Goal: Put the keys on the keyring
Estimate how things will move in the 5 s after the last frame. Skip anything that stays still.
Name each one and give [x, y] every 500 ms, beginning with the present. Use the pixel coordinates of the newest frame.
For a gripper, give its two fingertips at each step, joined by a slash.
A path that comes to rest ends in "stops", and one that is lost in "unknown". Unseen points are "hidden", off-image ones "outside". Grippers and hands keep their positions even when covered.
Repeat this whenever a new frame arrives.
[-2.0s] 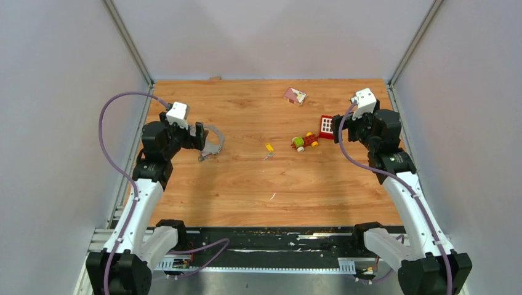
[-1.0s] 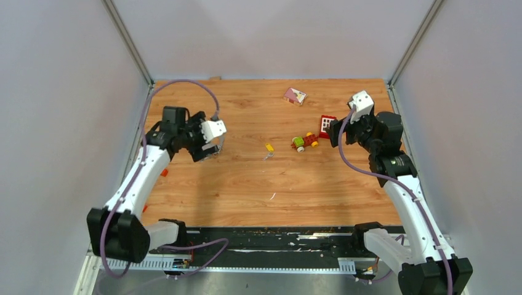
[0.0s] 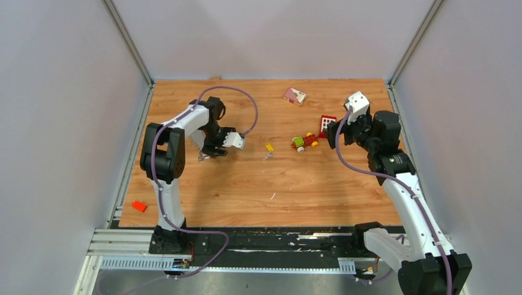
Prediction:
large metal keyring with keys: [210, 143] [213, 148] [224, 154] [230, 155] [235, 156] [236, 156] stops
robot's left gripper: [220, 144]/[214, 158] [224, 150]/[220, 161] [240, 161]/[239, 165] [245, 147]/[246, 162] [222, 147]/[224, 158] [214, 156]/[216, 165] [217, 158]/[217, 159] [221, 156]/[221, 157] [220, 156]/[221, 160] [222, 157]/[222, 157] [225, 148]/[225, 148]

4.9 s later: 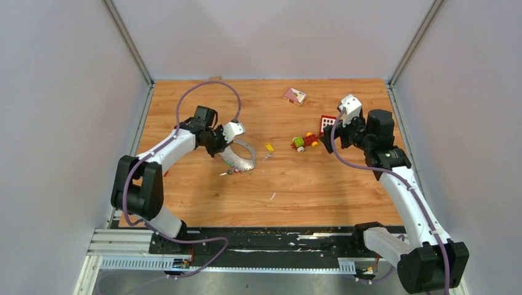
robot's left gripper: [224, 151]/[224, 151] [225, 132]/[232, 142] [225, 137]/[232, 143] [230, 140]/[231, 141] [222, 138]/[229, 145] [227, 139]/[228, 147] [227, 145]/[227, 150] [227, 149]/[227, 149] [227, 150]/[227, 150] [226, 149]/[226, 149] [231, 149]/[231, 149]
robot's right gripper: [320, 137]/[340, 123] [320, 137]/[340, 123] [320, 137]/[340, 123] [319, 137]/[340, 123] [320, 137]/[340, 123] [319, 137]/[340, 123] [319, 139]/[339, 125] [319, 139]/[339, 125] [319, 140]/[339, 126] [319, 140]/[339, 126] [299, 145]/[315, 129]

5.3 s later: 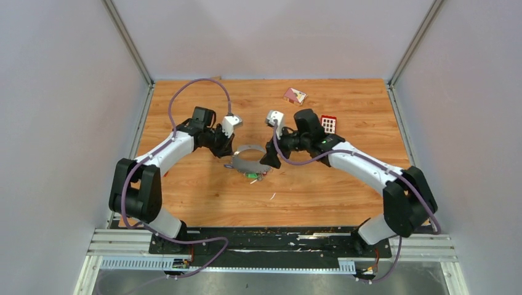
large metal keyring with keys: [250, 160] [254, 161] [255, 161] [255, 161] [256, 161] [257, 162] [262, 161] [264, 162] [268, 164] [269, 165] [262, 163]
key with yellow tag: hidden [272, 151] [272, 151] [272, 151] [272, 151] [272, 151] [271, 151] [265, 149] [258, 147] stops
robot's left gripper: [233, 154]/[233, 154] [235, 153]/[235, 153] [236, 151]/[236, 151] [238, 152]/[238, 152] [238, 152]/[238, 152] [238, 153]/[238, 153] [237, 147]/[242, 156] [253, 128]/[255, 139] [262, 136]/[261, 145] [263, 143]/[263, 148] [264, 147]/[264, 147]
robot's right gripper: [261, 160]/[268, 145] [246, 156]/[250, 148] [242, 156]/[245, 151] [238, 153]/[241, 150] [239, 153]/[240, 151] [239, 154]/[240, 154] [251, 147]/[251, 147] [258, 140]/[258, 139] [264, 147]/[264, 147] stops

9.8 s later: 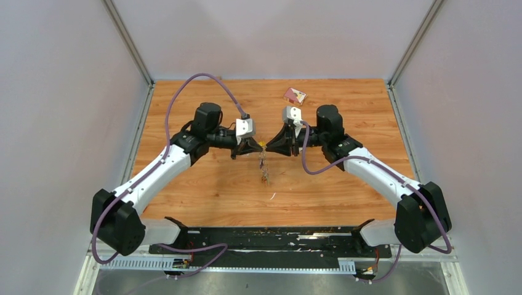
robot's right gripper: [266, 148]/[266, 145] [266, 152]/[267, 143] [263, 156]/[262, 149] [261, 156]/[261, 153] [261, 155]/[261, 155] [262, 149]/[262, 149] stops

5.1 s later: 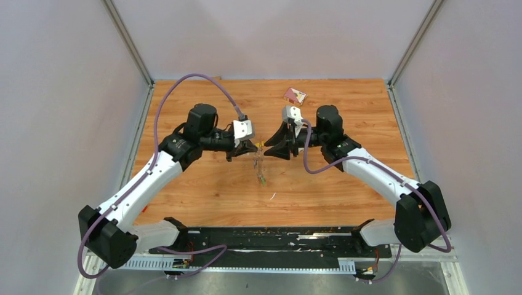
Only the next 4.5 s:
robot's left gripper: [258, 150]/[258, 150] [255, 155]/[255, 155] [256, 157]/[256, 157] [258, 156]/[258, 156] [250, 145]/[251, 151] [257, 150]/[257, 156] [258, 149]/[258, 152] [260, 150]/[260, 150] [257, 150]/[257, 150] [246, 152]/[246, 152]
robot's right gripper: [264, 152]/[264, 145] [263, 155]/[263, 146] [259, 158]/[259, 152] [259, 156]/[259, 156] [259, 152]/[259, 152] [260, 149]/[260, 149] [260, 150]/[259, 149] [260, 149]/[260, 149] [262, 151]/[262, 144] [274, 145]/[279, 132]

